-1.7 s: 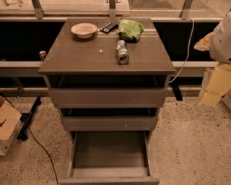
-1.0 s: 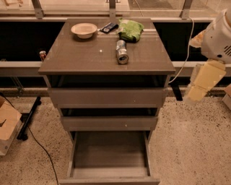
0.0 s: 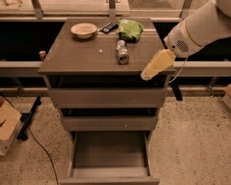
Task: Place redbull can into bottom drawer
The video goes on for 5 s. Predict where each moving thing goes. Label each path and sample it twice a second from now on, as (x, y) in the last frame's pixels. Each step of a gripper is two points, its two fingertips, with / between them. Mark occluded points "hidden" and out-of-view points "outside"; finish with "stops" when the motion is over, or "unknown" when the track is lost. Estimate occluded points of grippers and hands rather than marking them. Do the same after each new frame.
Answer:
silver and blue Red Bull can: (122, 52) (122, 52) (122, 52) (122, 52) (122, 52) (122, 52) (122, 52) (122, 52) (124, 50) (125, 43) (125, 26)
robot gripper with yellow fingers: (145, 78)/(143, 74) (142, 78)/(139, 74) (133, 76)/(131, 71) (123, 72)/(122, 68) (118, 69)/(117, 65) (111, 66)/(111, 63) (112, 65)/(112, 61) (115, 64)/(115, 60) (119, 62)/(120, 56) (123, 55)/(124, 48) (125, 41)/(127, 33)

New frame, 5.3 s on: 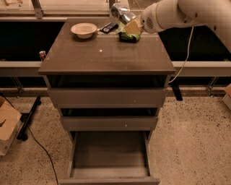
silver and blue Red Bull can: (125, 15) (125, 27) (126, 39) (134, 65) (137, 96) (136, 122) (132, 137) (129, 141) (127, 141) (123, 145) (121, 149)
robot gripper with yellow fingers: (127, 31)/(130, 23) (130, 42)/(133, 33) (132, 54)/(136, 44) (140, 78)/(143, 67) (143, 108)/(145, 97) (140, 134)/(143, 124) (134, 147)/(137, 138) (131, 151)/(133, 143) (129, 152)/(131, 143) (125, 154)/(127, 147) (123, 157)/(125, 150)

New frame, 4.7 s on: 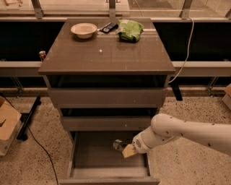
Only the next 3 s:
silver and blue Red Bull can: (122, 147) (121, 151) (121, 154) (122, 156) (122, 159) (121, 164) (120, 168)
robot gripper with yellow fingers: (124, 155)/(126, 148) (123, 158)/(125, 151) (122, 161)/(125, 154) (123, 163)/(125, 156) (122, 163)/(124, 157) (120, 163)/(121, 158) (118, 163)/(119, 160)

